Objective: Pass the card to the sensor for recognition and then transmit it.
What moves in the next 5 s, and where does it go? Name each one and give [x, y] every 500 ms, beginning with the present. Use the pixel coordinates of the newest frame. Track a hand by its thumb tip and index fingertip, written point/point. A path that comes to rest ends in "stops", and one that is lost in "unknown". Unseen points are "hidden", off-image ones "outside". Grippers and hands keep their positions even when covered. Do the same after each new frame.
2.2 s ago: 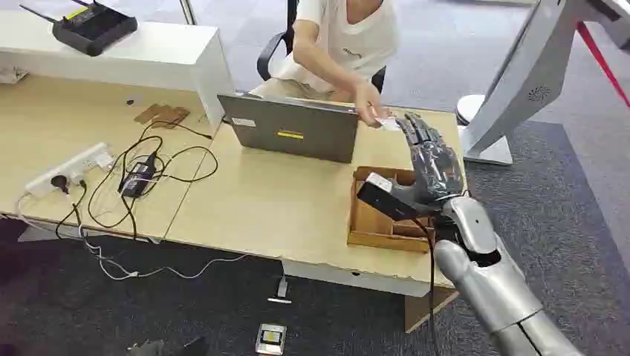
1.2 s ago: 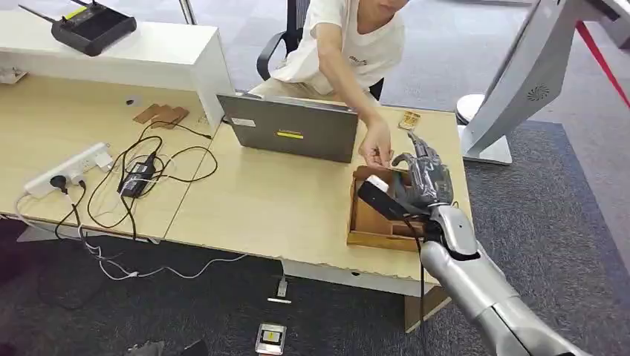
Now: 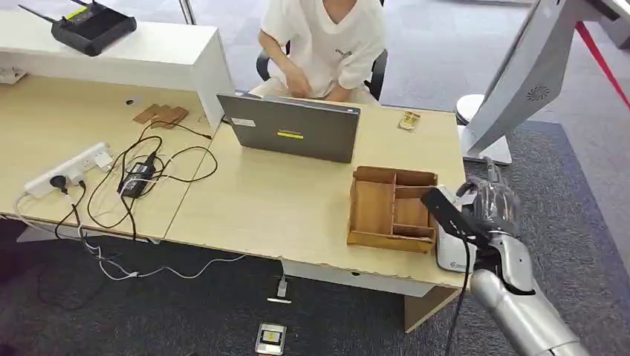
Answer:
white ID card: [463, 200] [482, 226] [472, 247] [464, 245] [460, 243] [463, 215] [469, 168] [428, 144] [404, 143] [390, 126] [387, 118]
right robot hand: [458, 194]/[472, 185] [481, 223]/[497, 212] [470, 242]/[483, 231] [461, 245]/[475, 235] [457, 246]/[471, 237] [459, 215]/[473, 205] [463, 163]/[478, 151] [421, 141]/[434, 124] [402, 151]/[409, 128] [405, 160]/[413, 119] [409, 182]/[432, 130]
human hand on the left: [308, 93]/[304, 99] [280, 99]/[274, 105] [278, 99]/[273, 105] stops
human hand on the right: [327, 101]/[321, 107] [316, 104]/[310, 110] [310, 104]/[305, 110] [313, 104]/[308, 110] [318, 104]/[312, 110] [354, 108]/[350, 121] [409, 115]/[409, 140] [408, 130]/[417, 131] [396, 134]/[408, 130] [385, 118]/[395, 118] [378, 108]/[387, 113]

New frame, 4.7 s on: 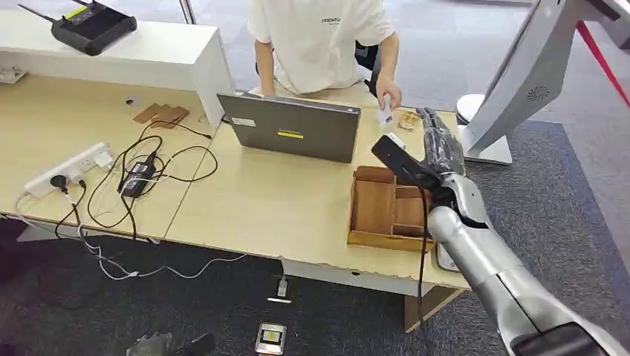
right robot hand: [411, 162]/[420, 110] [408, 195]/[440, 144] [412, 200]/[445, 148] [414, 204]/[448, 151] [414, 204]/[448, 151] [414, 203]/[448, 151] [414, 209]/[444, 157] [414, 225]/[434, 171] [410, 236]/[420, 183] [408, 244]/[412, 192] [409, 242]/[416, 193]
left robot hand: [170, 348]/[169, 334] [164, 354]/[162, 343] [163, 355]/[161, 344] [162, 355]/[159, 345] [162, 355]/[159, 345] [162, 355]/[159, 345] [162, 355]/[159, 345] [162, 355]/[158, 345] [162, 355]/[159, 344] [168, 351]/[165, 337] [170, 350]/[167, 335]
human hand on the left: [275, 100]/[271, 106] [275, 100]/[271, 106] [275, 100]/[271, 106] [275, 100]/[271, 106] [275, 100]/[271, 106] [273, 96]/[268, 102] [266, 89]/[259, 96] [253, 90]/[243, 96] [250, 90]/[240, 95] [258, 75]/[248, 84] [267, 87]/[259, 94]
human hand on the right: [381, 107]/[390, 109] [376, 109]/[385, 115] [371, 105]/[383, 113] [367, 98]/[380, 106] [358, 91]/[367, 99] [349, 94]/[354, 102] stops

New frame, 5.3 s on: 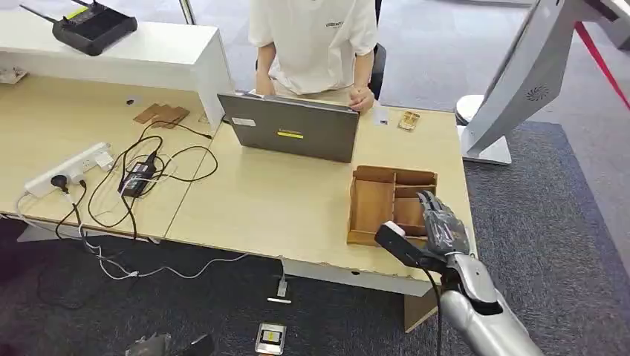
right robot hand: [411, 241]/[418, 194] [413, 242]/[422, 194] [417, 245]/[427, 201] [420, 247]/[430, 205] [419, 247]/[430, 204] [414, 246]/[423, 199] [410, 244]/[417, 197] [409, 243]/[414, 197] [409, 242]/[414, 201] [411, 240]/[418, 209] [414, 239]/[422, 218]

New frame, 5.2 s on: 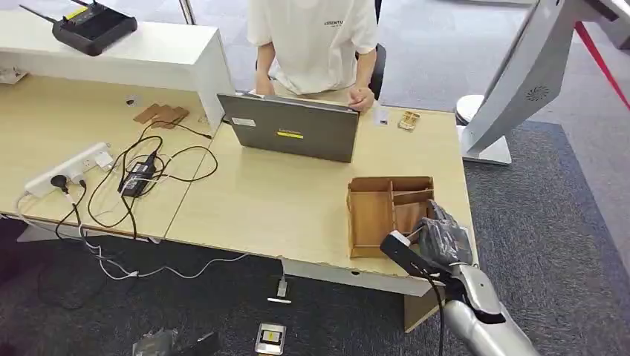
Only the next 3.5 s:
wooden desk organizer: [392, 216] [385, 226] [384, 227] [384, 227] [384, 227] [384, 227] [384, 227] [390, 221]
tan key card: [417, 233] [420, 234] [439, 188] [436, 157] [426, 133] hidden [371, 162] [389, 163]
right robot hand: [414, 238]/[423, 221] [418, 238]/[426, 217] [441, 195]/[443, 177] [439, 164]/[440, 146] [430, 138]/[432, 120] [423, 138]/[438, 98] [477, 142]/[510, 78] outside
left robot hand: [176, 345]/[175, 329] [176, 345]/[175, 329] [179, 344]/[178, 329] [182, 340]/[182, 324] [186, 335]/[186, 318] [187, 332]/[188, 316] [181, 339]/[180, 323] outside
human hand on the right: [350, 97]/[351, 106] [387, 118]/[390, 129] [414, 138]/[412, 152] [420, 133]/[420, 145] [422, 121]/[427, 131] [411, 119]/[419, 129] [385, 149]/[394, 158] [392, 169]/[400, 178]

